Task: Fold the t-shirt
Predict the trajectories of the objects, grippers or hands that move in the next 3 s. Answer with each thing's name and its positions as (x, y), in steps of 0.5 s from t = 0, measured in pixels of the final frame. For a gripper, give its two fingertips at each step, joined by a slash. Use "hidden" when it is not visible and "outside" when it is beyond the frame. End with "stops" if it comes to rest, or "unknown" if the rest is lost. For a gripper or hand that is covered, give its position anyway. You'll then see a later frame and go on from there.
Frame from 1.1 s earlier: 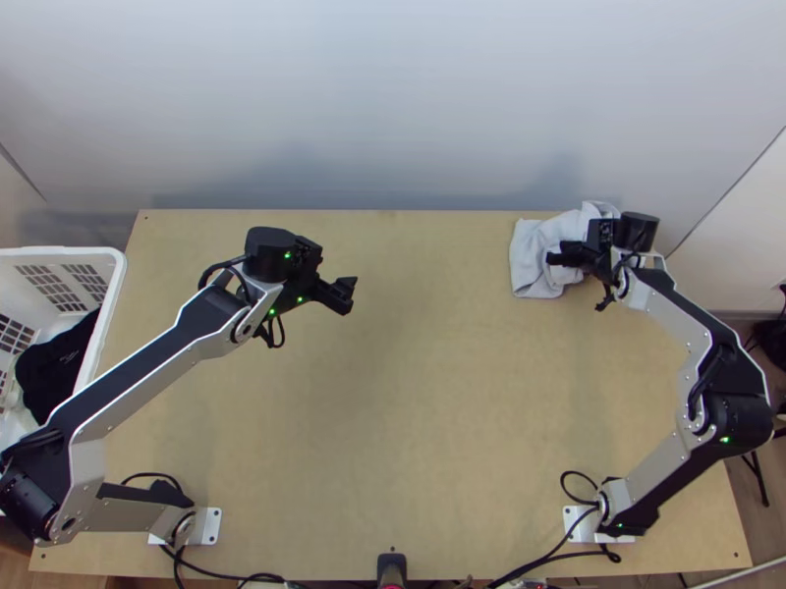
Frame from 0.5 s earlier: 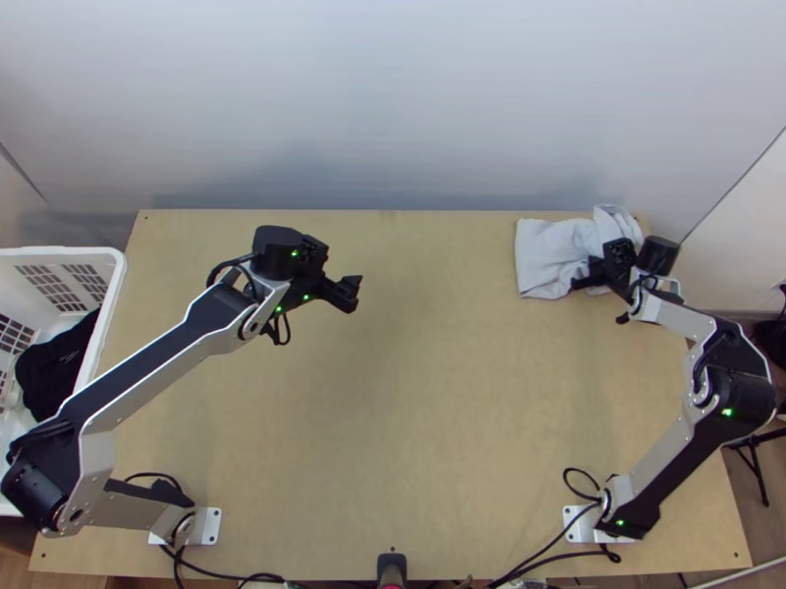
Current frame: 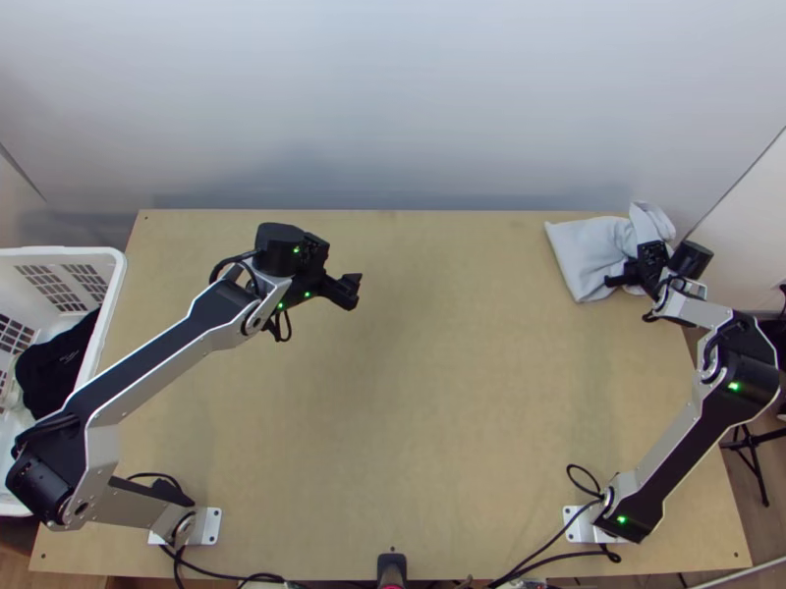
robot's left gripper: (327, 254)/(363, 276) (313, 251)/(351, 271) (259, 245)/(301, 262) (162, 275)/(210, 275) (131, 303)/(179, 296) (130, 334)/(182, 332) (161, 356)/(207, 357)
robot's right gripper: (634, 260)/(638, 259) (634, 263)/(677, 256) (645, 276)/(695, 268) (611, 288)/(660, 289) (568, 297)/(617, 295) (566, 333)/(619, 324) (558, 356)/(609, 347)

